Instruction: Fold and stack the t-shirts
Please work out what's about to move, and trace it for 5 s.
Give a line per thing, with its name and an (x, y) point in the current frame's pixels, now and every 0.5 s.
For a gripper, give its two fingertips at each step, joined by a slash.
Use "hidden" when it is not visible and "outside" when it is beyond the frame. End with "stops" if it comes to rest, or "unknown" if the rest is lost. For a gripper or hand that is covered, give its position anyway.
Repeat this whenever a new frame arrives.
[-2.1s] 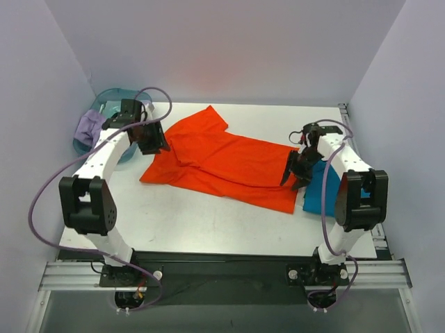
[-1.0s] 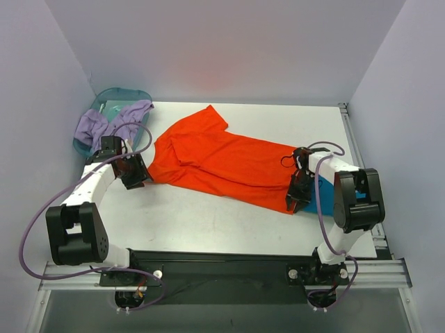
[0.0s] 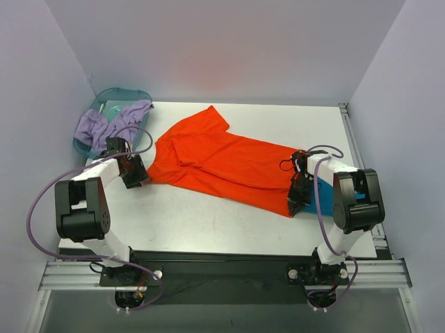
red t-shirt: (222, 164) (222, 165) (222, 170) (220, 178) stops
robot's left gripper: (141, 185)/(150, 180) (147, 178)/(147, 178) (142, 180)/(142, 180) (133, 189)/(141, 186) (135, 177)/(147, 173) (173, 179)/(184, 176) (177, 178)/(184, 176) (184, 172)/(184, 172) (195, 165)/(195, 165) (200, 168)/(200, 168) (202, 168)/(202, 168)
robot's right gripper: (291, 214)/(293, 215) (291, 216)/(294, 216) (294, 220)/(297, 221) (295, 228)/(299, 229) (288, 217)/(298, 221) (277, 215)/(288, 218) (275, 214)/(285, 218) (275, 218)/(285, 221) (276, 220)/(286, 223) stops

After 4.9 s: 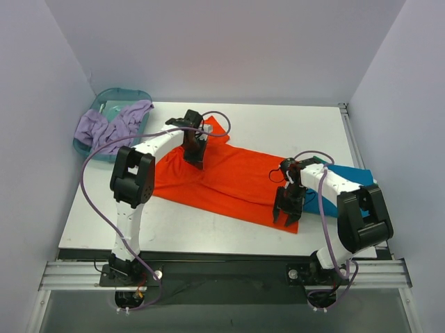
red t-shirt: (220, 178) (220, 178) (220, 178) (220, 178) (220, 178) (220, 179) (220, 179) (220, 179) (216, 189) (215, 196) (215, 196)
robot's left gripper: (202, 169)/(202, 169) (204, 164)/(204, 164) (210, 157)/(213, 157) (186, 149)/(190, 148) (173, 176)/(176, 174) (166, 183)/(170, 182) (163, 179)/(167, 177) (168, 184)/(171, 182) (162, 200)/(164, 198) (158, 210)/(160, 208) (172, 185)/(174, 183)
robot's right gripper: (275, 222)/(285, 225) (274, 222)/(285, 225) (273, 220)/(284, 223) (267, 205)/(278, 208) (266, 209)/(277, 211) (269, 198)/(279, 200) (272, 192)/(282, 195) (270, 209)/(281, 213) (268, 222)/(279, 226) (269, 231)/(280, 235) (265, 213)/(276, 216)

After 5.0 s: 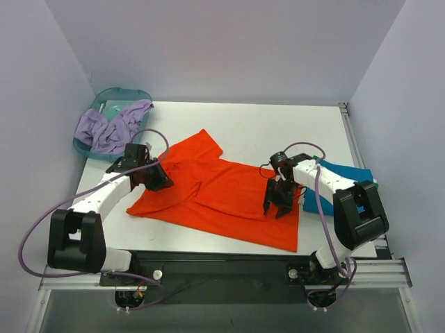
robot's left gripper: (170, 185)/(173, 184) (178, 190)/(179, 189) (169, 201)/(171, 200) (161, 183)/(163, 182) (167, 142)/(170, 141) (174, 136)/(176, 135) (177, 130)/(180, 130) (187, 135)/(190, 134) (187, 136)/(192, 135) (191, 138)/(195, 138) (192, 139)/(192, 139)
robot's right gripper: (265, 214)/(276, 217) (266, 215)/(277, 217) (263, 218)/(274, 220) (260, 204)/(272, 206) (284, 175)/(293, 178) (291, 175)/(300, 178) (292, 177)/(299, 179) stops

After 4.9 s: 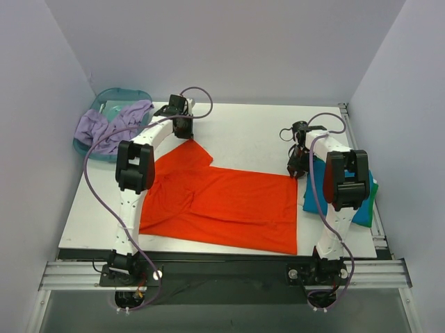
red t-shirt: (211, 203) (211, 203) (215, 190) (216, 189) (216, 192) (217, 197) (217, 201) stops
robot's left gripper: (192, 139)/(193, 139) (194, 138)/(194, 138) (194, 120)/(194, 120) (189, 129)/(189, 129) (177, 146)/(177, 146) (165, 165)/(165, 165) (158, 178)/(158, 178) (155, 191)/(155, 191) (153, 203)/(161, 199) (145, 184)/(153, 178) (143, 173)/(151, 168)
robot's right gripper: (292, 177)/(296, 179) (292, 179)/(295, 180) (292, 166)/(294, 167) (290, 162)/(293, 163) (293, 173)/(296, 174) (292, 186)/(295, 186) (295, 192)/(298, 193) (295, 198)/(298, 198) (289, 199)/(302, 201) (277, 188)/(290, 190) (276, 199)/(287, 200)

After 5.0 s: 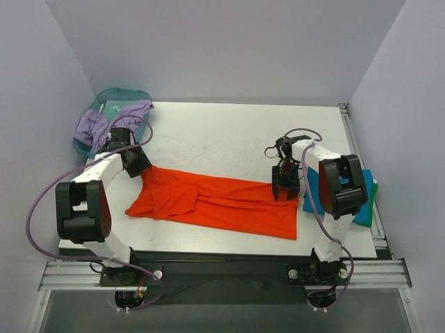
red t-shirt: (217, 203) (217, 203) (217, 203) (217, 203) (217, 203) (219, 201) (222, 198) (225, 196) (226, 194) stops
robot's left gripper: (143, 172)/(151, 167) (144, 169)/(150, 165) (146, 170)/(146, 170) (145, 165)/(151, 162) (144, 161)/(153, 157) (165, 195)/(174, 191) (173, 189)/(182, 185) (183, 165)/(192, 163) (197, 151)/(207, 150) (197, 149)/(207, 148) (199, 162)/(209, 161)
robot's right gripper: (276, 200)/(287, 201) (277, 200)/(288, 201) (279, 201)/(289, 202) (278, 201)/(289, 202) (271, 190)/(282, 191) (268, 196)/(280, 197) (268, 202)/(279, 204) (266, 220)/(278, 223) (258, 226)/(271, 227) (262, 235)/(272, 235) (253, 242)/(262, 241)

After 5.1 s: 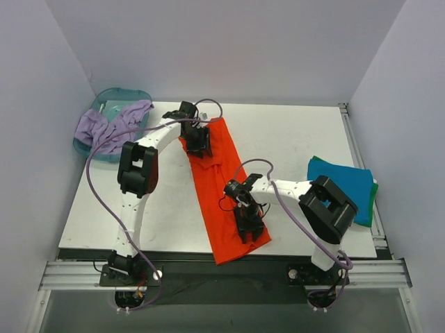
red t-shirt: (225, 191) (223, 182) (220, 177) (220, 177) (220, 177) (220, 177) (220, 177) (220, 177) (220, 178) (221, 182) (222, 186)
robot's left gripper: (203, 158)/(212, 156) (210, 145)/(219, 143) (206, 139)/(216, 137) (184, 166)/(195, 165) (182, 203)/(193, 202) (182, 218)/(193, 216) (182, 234)/(194, 232) (185, 241)/(196, 238) (194, 240)/(194, 240) stops
robot's right gripper: (244, 241)/(253, 240) (226, 236)/(239, 234) (222, 224)/(238, 223) (237, 222)/(252, 222) (244, 240)/(255, 240) (243, 239)/(249, 240) (244, 240)/(248, 240) (243, 241)/(248, 241) (244, 242)/(247, 242) (244, 248)/(247, 248) (246, 250)/(249, 250)

